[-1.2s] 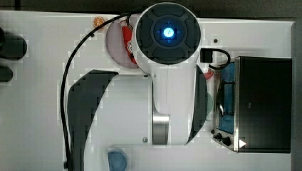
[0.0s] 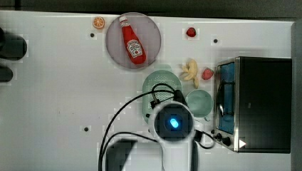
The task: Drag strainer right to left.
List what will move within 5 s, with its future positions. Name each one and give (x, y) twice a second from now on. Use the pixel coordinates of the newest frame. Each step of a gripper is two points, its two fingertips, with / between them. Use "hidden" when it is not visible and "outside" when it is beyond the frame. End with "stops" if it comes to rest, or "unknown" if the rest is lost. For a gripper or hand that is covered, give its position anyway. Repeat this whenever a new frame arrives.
green oval strainer: (162, 99) (162, 99) (161, 99) (157, 98) (154, 98) (141, 100) (125, 102) (107, 103) (97, 102) (80, 101) (67, 104)
gripper: (167, 136)/(157, 111) (156, 121)/(150, 100) (152, 111)/(150, 91) (148, 116)/(146, 97) (139, 109)/(137, 90) (124, 107)/(124, 88) (112, 112)/(112, 93) (97, 112)/(97, 93) (82, 109)/(83, 90) (66, 108)/(68, 89) (53, 112)/(54, 92)

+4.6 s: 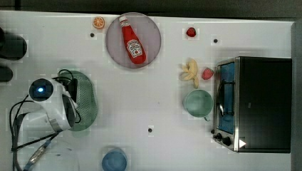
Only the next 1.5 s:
green oval strainer: (77, 101) (66, 104) (64, 104) (63, 103)
gripper: (64, 108)/(66, 89) (53, 112)/(54, 92) (50, 111)/(51, 92) (54, 107)/(48, 86)

